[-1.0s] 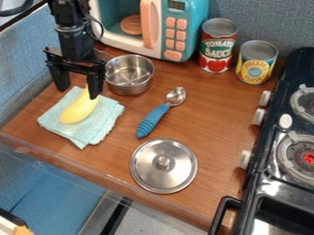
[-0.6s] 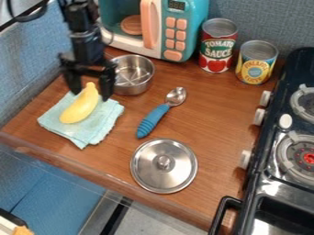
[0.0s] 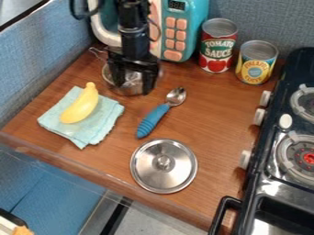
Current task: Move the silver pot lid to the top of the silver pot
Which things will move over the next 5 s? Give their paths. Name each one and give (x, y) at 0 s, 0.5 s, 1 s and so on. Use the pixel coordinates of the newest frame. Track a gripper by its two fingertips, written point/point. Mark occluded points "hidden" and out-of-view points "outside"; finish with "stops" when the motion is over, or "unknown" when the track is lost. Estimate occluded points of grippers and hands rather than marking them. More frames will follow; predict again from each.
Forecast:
silver pot lid: (164, 166) (164, 166) (164, 166) (164, 166) (164, 166) (173, 155) (171, 151) (163, 131) (151, 62) (137, 71) (129, 75)
silver pot: (127, 75) (127, 79) (129, 82) stops
black robot gripper: (118, 87)/(147, 94) (135, 89)/(163, 99) (138, 105)/(166, 118) (137, 137)/(165, 156) (145, 165)/(176, 184) (160, 157)/(186, 172) (163, 154)/(174, 160) (156, 134)/(165, 139) (143, 67)/(152, 69) (131, 75)/(139, 76) (121, 76)/(134, 78)

